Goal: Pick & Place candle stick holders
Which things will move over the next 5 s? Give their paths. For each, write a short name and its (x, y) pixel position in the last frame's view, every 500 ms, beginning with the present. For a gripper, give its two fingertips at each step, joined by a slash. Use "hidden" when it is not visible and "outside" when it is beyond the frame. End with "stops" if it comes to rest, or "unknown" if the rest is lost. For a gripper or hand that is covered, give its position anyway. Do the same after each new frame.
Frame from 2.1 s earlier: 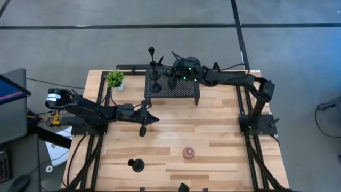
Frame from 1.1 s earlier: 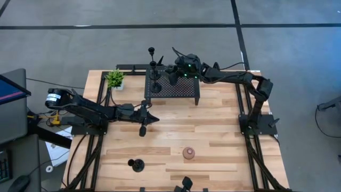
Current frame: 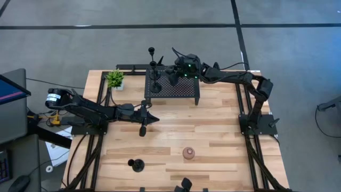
robot's right gripper: (165, 71)/(168, 67) (168, 70)/(172, 64) (189, 86)/(191, 78) (204, 126)/(203, 120) (209, 132)/(207, 129) (211, 131)/(211, 130) (211, 126)/(211, 126) (208, 121)/(208, 121) (208, 124)/(208, 124) (208, 127)/(208, 127) (206, 136)/(205, 131)

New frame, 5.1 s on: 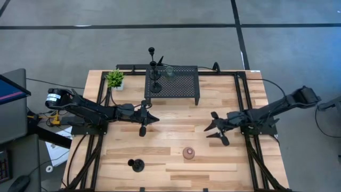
robot's right gripper: (206, 137)/(204, 132) (202, 143)/(199, 135) (195, 151)/(192, 143) (195, 151)/(192, 143) (194, 155)/(189, 145) (192, 156)/(188, 144) (188, 158)/(184, 147) (188, 158)/(184, 148) (187, 156)/(184, 149) (185, 155)/(183, 150) (183, 151)/(181, 146)

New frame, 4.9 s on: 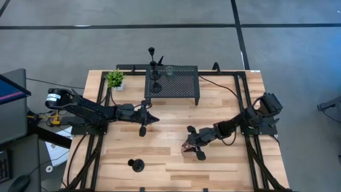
pink glass candle holder: (186, 148) (180, 142) (177, 121) (174, 97) (175, 87) (176, 82) (173, 81) (172, 80) (173, 81) (174, 82) (175, 84)
robot's right gripper: (183, 151)/(182, 147) (176, 147)/(175, 142) (172, 128)/(171, 123) (169, 98)/(169, 93) (171, 86)/(172, 81) (172, 81)/(173, 77) (167, 82)/(168, 78) (169, 80)/(170, 76) (170, 83)/(171, 79) stops

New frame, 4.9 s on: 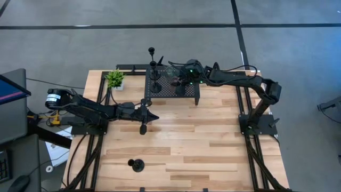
robot's left gripper: (159, 118)/(159, 118) (159, 118)/(159, 118) (159, 118)/(159, 118) (156, 118)/(156, 118) (140, 134)/(140, 135) (131, 147)/(131, 147) (127, 155)/(126, 155) (132, 154)/(131, 156) (135, 156)/(131, 162) (138, 161)/(134, 167) (141, 164)/(137, 170)
robot's right gripper: (171, 84)/(172, 80) (172, 83)/(174, 77) (186, 85)/(187, 79) (191, 104)/(191, 104) (187, 112)/(187, 112) (184, 114)/(184, 114) (183, 118)/(183, 118) stops

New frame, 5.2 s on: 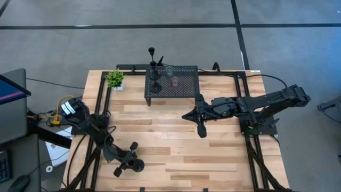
black metal candlestick holder: (136, 165) (137, 164) (140, 155) (152, 138) (163, 128) (170, 123) (177, 118) stops
robot's left gripper: (141, 166)/(138, 171) (140, 167)/(140, 168) (145, 158)/(144, 158) (157, 143)/(157, 143) (171, 119)/(171, 119) (180, 119)/(180, 120) stops
robot's right gripper: (182, 118)/(182, 118) (183, 118)/(183, 118) (184, 122)/(184, 122) (183, 125)/(183, 125) (185, 108)/(185, 108) (187, 112)/(187, 112) (180, 114)/(180, 110) (175, 115)/(175, 111) (181, 121)/(181, 117) (178, 121)/(177, 116) (178, 121)/(177, 116)

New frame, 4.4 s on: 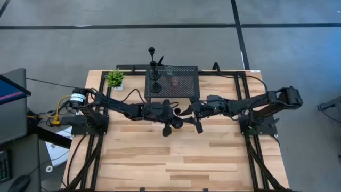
black metal candlestick holder: (177, 118) (177, 118) (177, 118) (177, 118) (177, 118) (177, 119) (177, 119) (177, 119) (178, 118) (186, 106) (186, 94)
robot's left gripper: (180, 119)/(180, 120) (180, 119)/(180, 120) (180, 119)/(180, 120) (180, 120)/(180, 120) (180, 120)/(180, 120) (181, 121)/(181, 121) (181, 121)/(181, 122) (180, 119)/(180, 120) (167, 113)/(167, 114) (158, 116)/(158, 117) (159, 118)/(159, 119)
robot's right gripper: (179, 120)/(179, 116) (177, 121)/(176, 116) (179, 120)/(178, 116) (178, 116)/(177, 112) (177, 116)/(177, 112) (173, 117)/(173, 113) (173, 116)/(173, 115) (173, 116)/(173, 116) (175, 114)/(175, 114) (184, 102)/(184, 102) (189, 83)/(189, 83)

